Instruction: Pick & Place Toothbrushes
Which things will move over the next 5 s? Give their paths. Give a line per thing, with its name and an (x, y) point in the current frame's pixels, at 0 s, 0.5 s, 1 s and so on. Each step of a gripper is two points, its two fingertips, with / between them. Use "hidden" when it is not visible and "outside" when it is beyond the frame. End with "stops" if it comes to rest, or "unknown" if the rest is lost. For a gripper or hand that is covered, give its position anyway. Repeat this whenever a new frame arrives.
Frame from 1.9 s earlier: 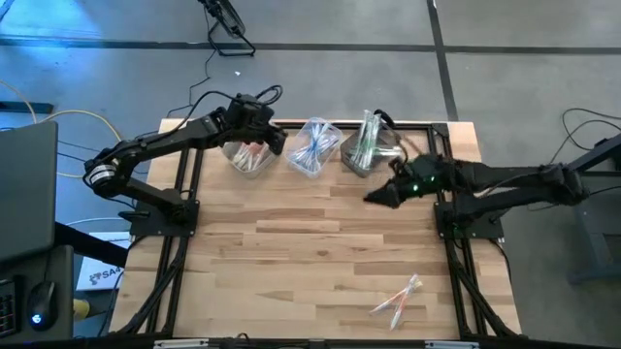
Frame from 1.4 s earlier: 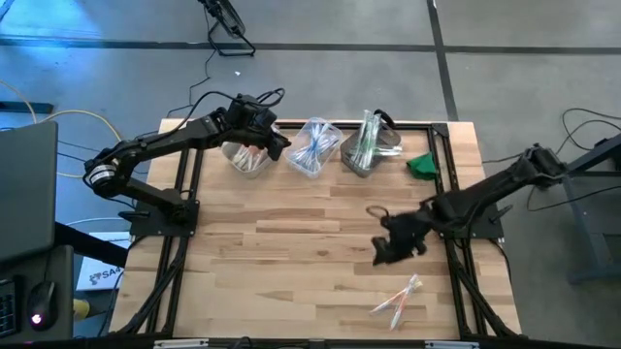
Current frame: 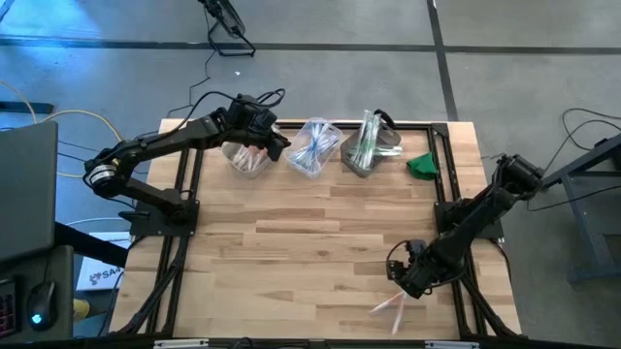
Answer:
wrapped orange toothbrush: (402, 304) (401, 309) (399, 310) (388, 302) (377, 293) (369, 282) (370, 265) (369, 244) (364, 206) (356, 178) (350, 167)
wrapped orange toothbrush: (395, 298) (394, 298) (392, 296) (382, 289) (372, 283) (363, 274) (360, 257) (359, 243) (363, 238) stops
robot's left gripper: (287, 140)/(290, 143) (287, 140)/(290, 143) (287, 139)/(290, 142) (286, 138)/(289, 141) (286, 137)/(289, 140) (285, 136)/(288, 139) (285, 136)/(288, 139) (286, 135)/(289, 138) (286, 135)/(289, 138) (290, 136)/(293, 139) (318, 140)/(317, 146)
robot's right gripper: (399, 277)/(416, 278) (400, 279)/(413, 279) (397, 282)/(404, 282) (405, 304)/(412, 304) (391, 295)/(397, 295) (365, 260)/(370, 261) (367, 241)/(371, 240) (369, 235)/(370, 235) (367, 212)/(367, 212) (353, 173)/(353, 173) (349, 156)/(349, 156)

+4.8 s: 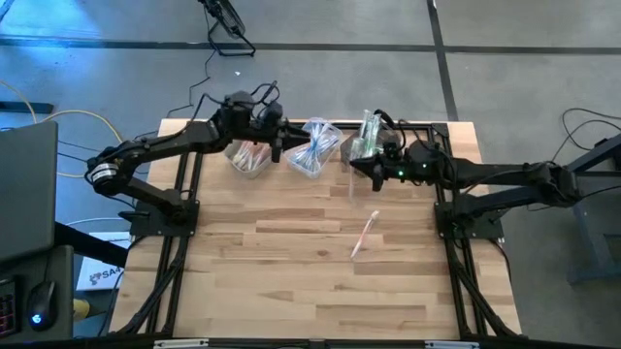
wrapped orange toothbrush: (351, 170) (347, 164) (343, 167) (339, 168) (337, 168) (337, 169) (341, 166) (343, 165) (343, 166) (338, 167) (334, 168)
robot's left gripper: (309, 134)/(309, 138) (327, 147)/(328, 152) (335, 150)/(335, 154) (337, 158)/(337, 162) (339, 160)/(340, 164) (339, 157)/(340, 162) (337, 153)/(338, 158) (335, 150)/(336, 155) (334, 149)/(336, 158) (337, 153)/(339, 161) (340, 160)/(341, 168)
robot's right gripper: (350, 162)/(350, 162) (347, 156)/(347, 156) (340, 163)/(340, 163) (337, 162)/(337, 162) (335, 165)/(335, 164) (334, 167)/(335, 167) (338, 164)/(338, 163) (344, 161)/(344, 161) (343, 162)/(343, 162) (339, 164)/(340, 163) (333, 169)/(333, 169)

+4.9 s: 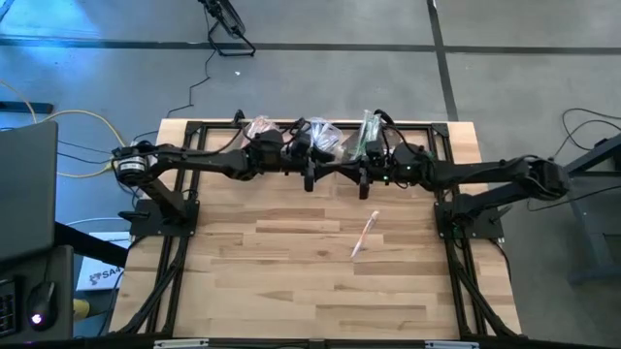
wrapped orange toothbrush: (335, 168) (333, 169) (331, 160) (328, 151) (299, 148) (263, 145) (259, 147) stops
robot's left gripper: (339, 157)/(340, 165) (340, 161)/(341, 166) (341, 161)/(341, 163) (335, 147)/(335, 148) (290, 123)/(290, 123) (264, 121)/(264, 121) (268, 132)/(268, 132) (260, 128)/(266, 132) (257, 122)/(267, 129) (266, 122)/(266, 122) (274, 122)/(274, 122)
robot's right gripper: (335, 168)/(335, 168) (332, 170)/(333, 169) (333, 171)/(333, 171) (347, 163)/(347, 162) (359, 159)/(358, 159) (357, 156)/(357, 156) (357, 159)/(357, 159) (357, 163)/(357, 163) (357, 163)/(357, 163) (363, 173)/(363, 173) (373, 179)/(373, 179)

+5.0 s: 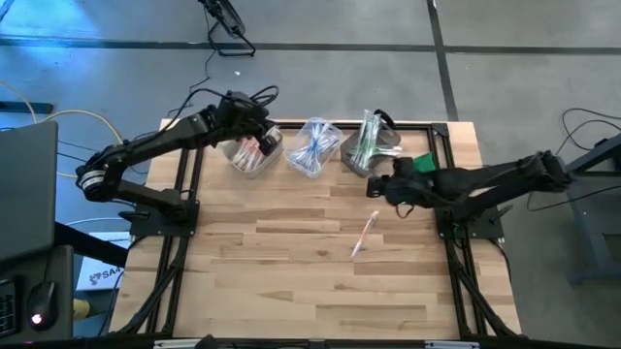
wrapped orange toothbrush: (365, 235) (365, 235) (365, 235) (364, 235) (364, 234) (367, 213) (357, 171) (340, 141) (333, 133) (326, 135) (324, 136)
robot's left gripper: (274, 122)/(274, 122) (273, 121)/(273, 121) (275, 123)/(275, 123) (275, 123)/(275, 123) (276, 125)/(276, 125) (277, 124)/(277, 124) (278, 122)/(278, 122) (293, 120)/(293, 120) (308, 113)/(309, 118) (322, 120)/(322, 129) (323, 126)/(323, 134)
robot's right gripper: (373, 179)/(373, 179) (378, 211)/(378, 211) (370, 221)/(379, 223) (361, 226)/(369, 229) (365, 227)/(365, 227) (371, 205)/(371, 205) (359, 161)/(359, 161) (340, 132)/(340, 132) (336, 127)/(336, 127) (327, 135)/(327, 135) (323, 134)/(323, 134)

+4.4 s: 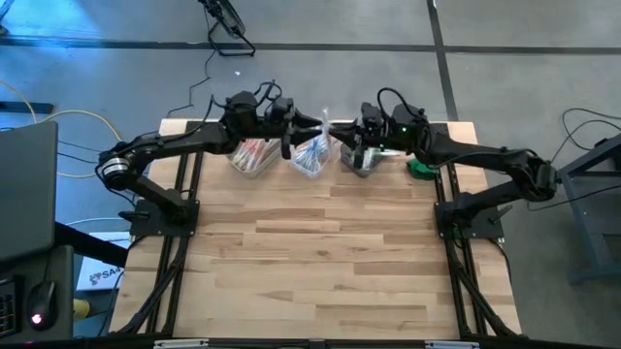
wrapped orange toothbrush: (327, 135) (324, 136) (322, 137) (317, 136) (294, 129) (260, 131) (253, 140) stops
robot's left gripper: (321, 121)/(321, 129) (322, 125)/(322, 133) (324, 127)/(323, 135) (324, 130)/(323, 131) (296, 117)/(296, 117) (266, 122)/(266, 122) (258, 131)/(259, 131) (254, 130)/(261, 135) (258, 129)/(265, 136) (257, 139)/(261, 149) (253, 156)/(258, 168)
robot's right gripper: (330, 131)/(330, 131) (322, 136)/(322, 136) (323, 133)/(323, 133) (323, 135)/(323, 134) (334, 130)/(335, 129) (337, 130)/(337, 129) (337, 130)/(337, 129) (337, 133)/(337, 132) (335, 137)/(335, 137) (339, 156)/(339, 156) (375, 171)/(375, 171)

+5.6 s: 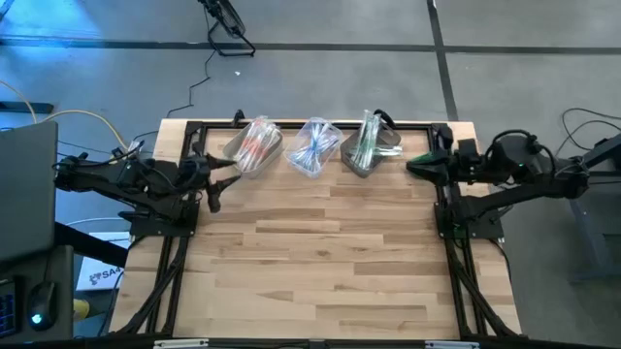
robot's left gripper: (238, 160)/(243, 173) (242, 161)/(245, 173) (242, 163)/(245, 176) (250, 171)/(251, 185) (258, 160)/(258, 172) (235, 158)/(236, 170) (228, 165)/(229, 176) (236, 166)/(239, 176) (243, 172)/(245, 182) stops
robot's right gripper: (407, 167)/(406, 167) (420, 169)/(420, 169) (435, 169)/(435, 169) (429, 175)/(429, 175) (426, 174)/(426, 174) (426, 174)/(426, 174) (426, 173)/(426, 173) (409, 178)/(409, 178) (395, 186)/(395, 186) stops

